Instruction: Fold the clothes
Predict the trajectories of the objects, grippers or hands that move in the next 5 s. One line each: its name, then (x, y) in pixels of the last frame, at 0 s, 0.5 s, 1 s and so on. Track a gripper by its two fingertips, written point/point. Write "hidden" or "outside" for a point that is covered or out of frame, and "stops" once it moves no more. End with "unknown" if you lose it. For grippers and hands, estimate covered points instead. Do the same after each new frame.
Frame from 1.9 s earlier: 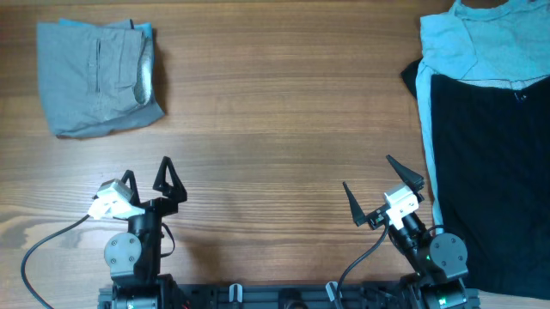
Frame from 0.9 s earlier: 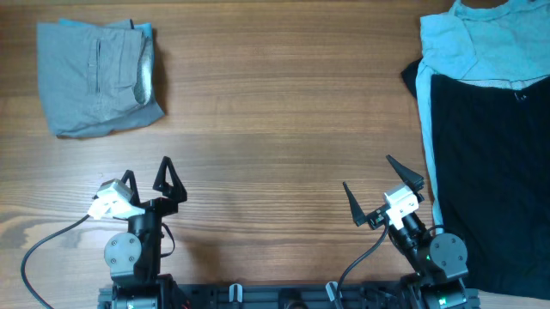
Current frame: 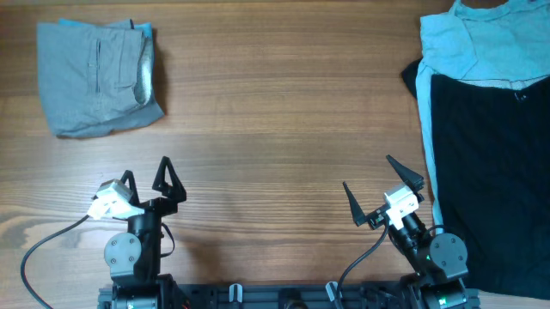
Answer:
black shorts: (498, 182) (498, 182) (498, 182) (498, 182) (498, 182) (498, 182) (491, 177) (481, 170) (471, 163) (424, 165) (376, 166)
robot's left gripper: (130, 171)/(164, 158) (137, 169)/(171, 159) (116, 155)/(155, 141) (117, 126)/(160, 106) (127, 123)/(169, 104) (127, 122)/(168, 104) (129, 122)/(167, 105) (131, 121)/(165, 105) (110, 119)/(156, 101) (78, 125)/(131, 104) (167, 84)/(213, 82)
robot's right gripper: (344, 183)/(386, 157) (345, 181)/(388, 155) (348, 177)/(390, 152) (318, 119)/(354, 105) (417, 71)/(448, 90) (428, 87)/(445, 101) (439, 100)/(446, 104) (482, 80)/(482, 80) (411, 49)/(411, 49) (204, 186)/(235, 153) (349, 69)/(395, 71)

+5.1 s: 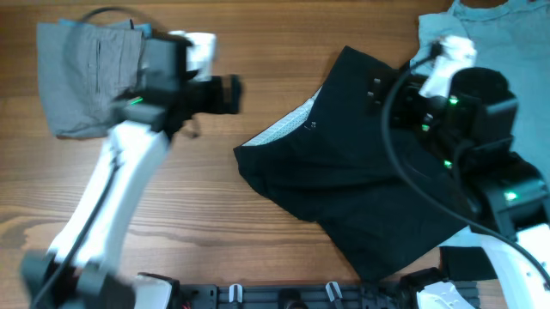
black shorts: (367, 167) (367, 167) (367, 167) (367, 167) (367, 167) (367, 167) (366, 164) (366, 164) (366, 164) (312, 161) (269, 160)
robot's left gripper: (201, 83)/(243, 88) (291, 93)/(310, 105) (301, 107)/(323, 123) (316, 121)/(318, 122) (311, 115)/(329, 127) (320, 122)/(320, 122) (285, 75)/(286, 75) (230, 112)/(255, 112) (233, 147)/(250, 152) (201, 153)/(201, 153) (132, 168)/(144, 157)
robot's right gripper: (369, 71)/(413, 79) (377, 91)/(416, 107) (374, 105)/(413, 122) (374, 108)/(414, 124) (374, 109)/(414, 126) (374, 111)/(414, 127) (374, 112)/(414, 128) (374, 109)/(414, 126) (373, 110)/(415, 127) (373, 109)/(415, 127) (377, 113)/(408, 124)

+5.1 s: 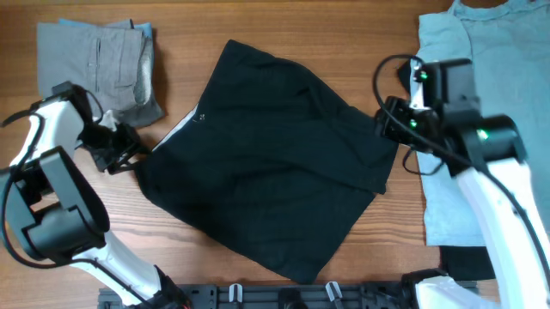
black shorts: (265, 160) (264, 160) (264, 160) (266, 158) (268, 156) (268, 156) (252, 150) (242, 146) (244, 145) (248, 144) (249, 143)
robot's left gripper: (136, 166)/(152, 153) (144, 141)/(176, 125) (155, 121)/(190, 110) (168, 114)/(203, 107) (201, 79)/(226, 82) (227, 80)/(234, 81) (185, 76)/(195, 75) (154, 66)/(180, 58) (127, 58)/(165, 48) (126, 91)/(168, 79) (120, 115)/(165, 102)
robot's right gripper: (376, 117)/(401, 126) (353, 149)/(375, 156) (353, 148)/(380, 154) (393, 87)/(409, 92) (389, 79)/(430, 91) (356, 90)/(398, 99) (357, 92)/(398, 103) (351, 110)/(376, 118) (345, 130)/(357, 134) (378, 112)/(395, 119) (380, 105)/(402, 114)

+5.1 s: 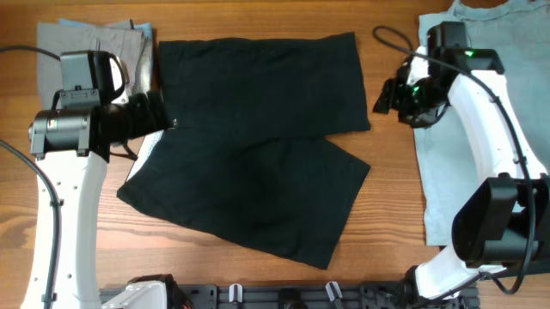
black shorts: (249, 143) (257, 140) (266, 136) (276, 128) stops
robot's left gripper: (118, 124)/(162, 111) (127, 142)/(166, 130) (126, 138)/(167, 126) (125, 145)/(169, 132) (145, 194)/(168, 182) (169, 207)/(180, 200) (168, 214)/(178, 204) (161, 221)/(175, 206) (175, 218)/(179, 212) (178, 213)/(179, 213) (178, 213)/(179, 213)
robot's right gripper: (374, 111)/(398, 120) (358, 157)/(380, 166) (366, 156)/(366, 156) (383, 122)/(398, 129) (389, 157)/(407, 167) (372, 192)/(389, 203) (370, 196)/(387, 207) (370, 195)/(387, 206) (370, 193)/(387, 205) (373, 198)/(389, 211) (364, 227)/(378, 242)

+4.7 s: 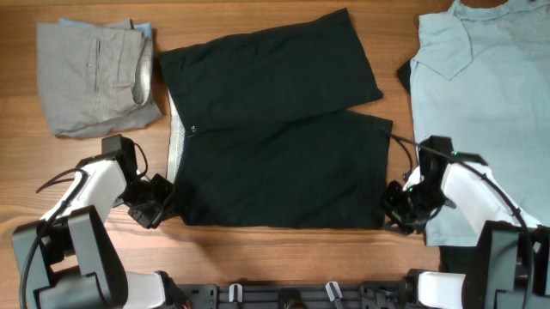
black shorts: (276, 129) (276, 129) (276, 120) (275, 111) (285, 123) (285, 132) (272, 131) (265, 130) (269, 128) stops
robot's left gripper: (178, 213)/(179, 213) (178, 213)/(179, 213) (175, 211)/(175, 211) (164, 187)/(164, 187) (138, 172)/(138, 172) (140, 162)/(140, 162) (141, 125)/(141, 125) (149, 104)/(149, 104) (136, 111)/(150, 100) (139, 122)/(159, 111) (153, 156)/(172, 147)
robot's right gripper: (372, 217)/(383, 227) (365, 225)/(371, 232) (371, 214)/(372, 214) (397, 158)/(397, 159) (427, 117)/(428, 118) (407, 103)/(408, 104) (385, 93)/(385, 94) (375, 80)/(375, 80) (382, 68)/(401, 83) (379, 93)/(414, 112) (364, 150)/(394, 163)

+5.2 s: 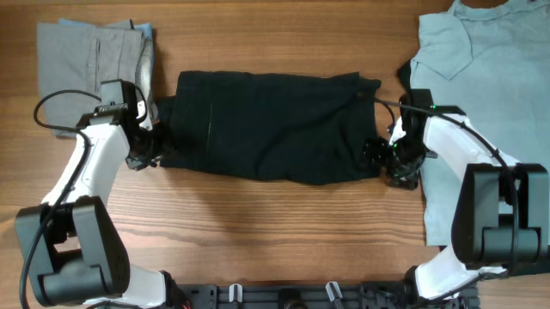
black shorts: (272, 126) (284, 131) stops
robot's left gripper: (157, 156)/(177, 147) (171, 150)/(171, 150) (155, 134)/(183, 121) (168, 80)/(191, 75) (192, 82)/(211, 79) (205, 82)/(206, 82) (197, 71)/(198, 71) (197, 76)/(197, 76) (197, 80)/(197, 80) (194, 78)/(194, 78) (179, 94)/(179, 94)
robot's right gripper: (356, 167)/(388, 183) (382, 177)/(383, 178) (392, 138)/(414, 150) (388, 117)/(412, 130) (388, 114)/(412, 127) (391, 103)/(418, 117) (387, 90)/(411, 102) (369, 90)/(383, 94) (370, 89)/(386, 92) (377, 91)/(378, 91) (391, 76)/(391, 76)

